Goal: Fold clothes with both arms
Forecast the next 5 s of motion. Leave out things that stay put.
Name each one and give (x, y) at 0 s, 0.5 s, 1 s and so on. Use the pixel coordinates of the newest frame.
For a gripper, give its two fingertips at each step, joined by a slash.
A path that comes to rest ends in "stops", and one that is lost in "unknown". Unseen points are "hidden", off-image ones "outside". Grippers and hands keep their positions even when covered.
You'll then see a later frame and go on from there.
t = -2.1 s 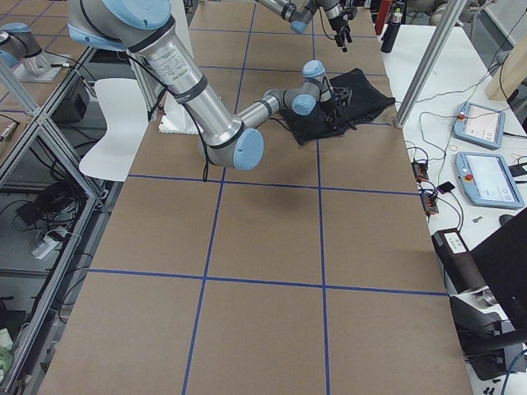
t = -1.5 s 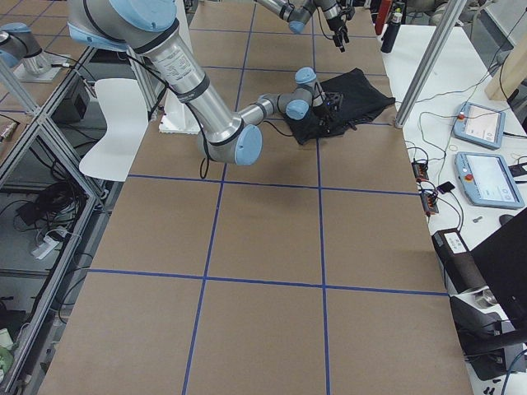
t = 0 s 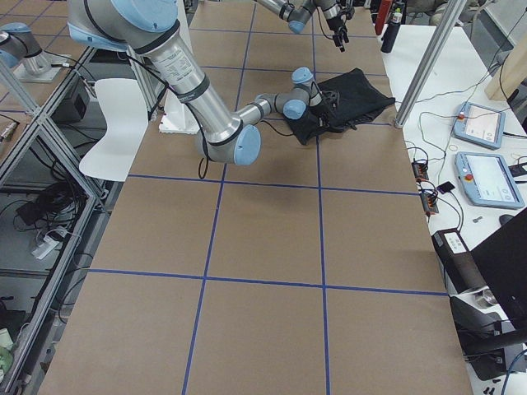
black T-shirt: (337, 106) (324, 109) (311, 112) (307, 113) stops
robot's left gripper: (346, 44)/(342, 52) (346, 45)/(342, 53) (345, 47)/(341, 56) (344, 48)/(341, 56) (343, 51)/(339, 58) stops
robot's right gripper: (329, 128)/(329, 129) (313, 128)/(313, 129) (288, 125)/(288, 126) (277, 127)/(277, 127) (284, 117)/(283, 128) (289, 119)/(288, 130) (283, 125)/(284, 133) (279, 126)/(279, 134) (276, 129)/(278, 136) (281, 138)/(283, 143) (285, 142)/(288, 147)

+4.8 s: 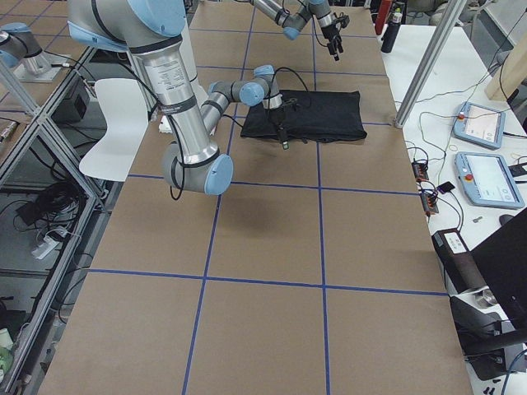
robot's left gripper: (341, 54)/(337, 61) (341, 54)/(337, 62) (340, 56)/(336, 63) (339, 56)/(335, 64) (339, 56)/(335, 64) (339, 57)/(335, 64) (324, 67)/(320, 72) (292, 73)/(288, 77) (273, 77)/(269, 82) (261, 82)/(257, 89) (258, 87)/(255, 91)
robot's right gripper: (282, 143)/(286, 149) (295, 126)/(298, 134) (306, 126)/(309, 135) (307, 133)/(309, 142) (315, 139)/(318, 148) (317, 138)/(321, 148) (309, 121)/(311, 134) (296, 113)/(296, 128) (292, 112)/(292, 128) stops

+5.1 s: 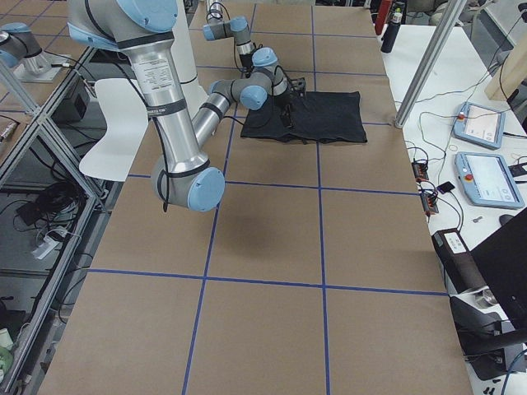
robot's right gripper: (292, 113)/(292, 128) (292, 112)/(292, 128) (292, 112)/(292, 128) (292, 112)/(291, 128) (292, 112)/(291, 128) (287, 110)/(285, 126) (267, 112)/(261, 127) (260, 118)/(254, 132) (261, 120)/(255, 133) stops

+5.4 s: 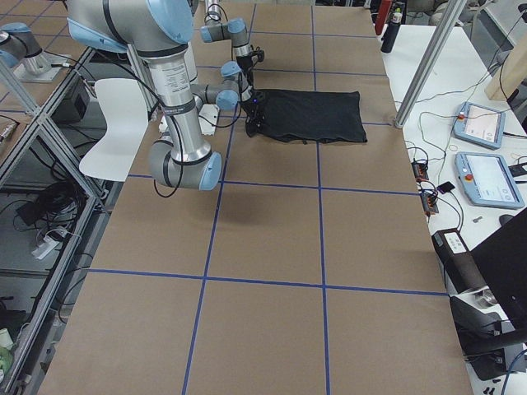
black T-shirt: (305, 114) (305, 114) (304, 114) (294, 113) (285, 113) (284, 113) (290, 114) (295, 115) (299, 117) (302, 118) (304, 119)
robot's left gripper: (252, 93)/(252, 93) (252, 93)/(252, 93) (249, 89)/(249, 89) (246, 80)/(246, 80) (242, 69)/(242, 69) (253, 66)/(253, 66) (277, 68)/(277, 68) (299, 72)/(299, 73) (309, 77)/(309, 77) (312, 81)/(312, 81) (316, 87)/(316, 87)
robot's right gripper: (264, 124)/(261, 130) (264, 127)/(264, 128) (271, 121)/(271, 122) (261, 104)/(261, 105) (241, 92)/(241, 93) (255, 98)/(254, 99) (274, 96)/(274, 97) (292, 100)/(292, 101) (309, 111)/(309, 111) (318, 115)/(318, 115) (322, 118)/(322, 118)

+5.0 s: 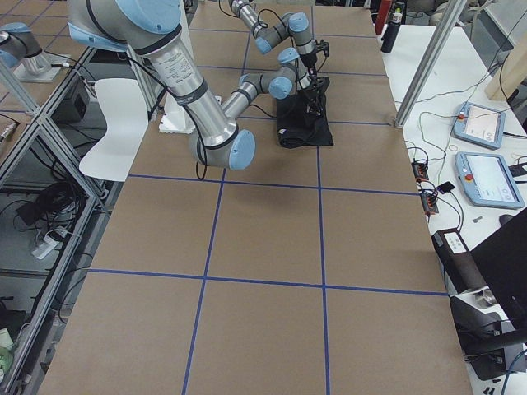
robot's left gripper: (316, 87)/(316, 87) (318, 89)/(318, 89) (324, 79)/(323, 83) (330, 58)/(325, 67) (329, 57)/(324, 66) (329, 57)/(324, 65) (329, 56)/(323, 64) (327, 54)/(322, 63) (321, 61)/(319, 69) (307, 81)/(305, 86) (301, 92)/(301, 92)
robot's right gripper: (322, 117)/(322, 118) (325, 121)/(325, 122) (333, 108)/(329, 117) (327, 99)/(322, 113) (307, 107)/(304, 114) (305, 117)/(305, 117) (329, 125)/(329, 125) (355, 121)/(355, 121) (357, 114)/(356, 117) (347, 120)/(347, 134) (346, 127)/(347, 141)

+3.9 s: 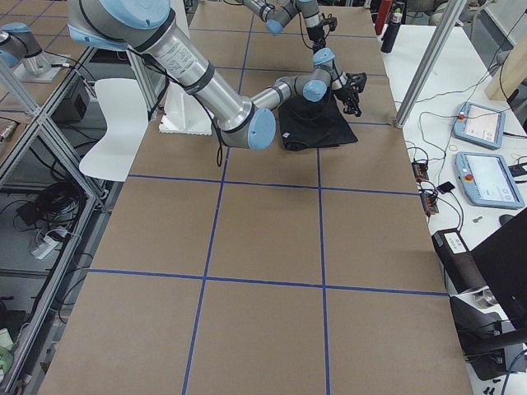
robot's left gripper: (324, 58)/(321, 66) (311, 75)/(309, 82) (301, 90)/(301, 91) (306, 98)/(306, 98) (324, 101)/(324, 101) (347, 87)/(347, 87) (344, 76)/(343, 78) (337, 46)/(331, 56) (333, 12)/(325, 22) outside/(313, 6) outside
robot's right gripper: (359, 115)/(358, 116) (349, 118)/(348, 129) (346, 124)/(347, 139) (347, 131)/(348, 146) (347, 133)/(348, 147) (346, 133)/(348, 148) (344, 139)/(346, 155) (336, 166)/(341, 185) (319, 213)/(327, 237) (283, 253)/(287, 282) (265, 264)/(266, 294)

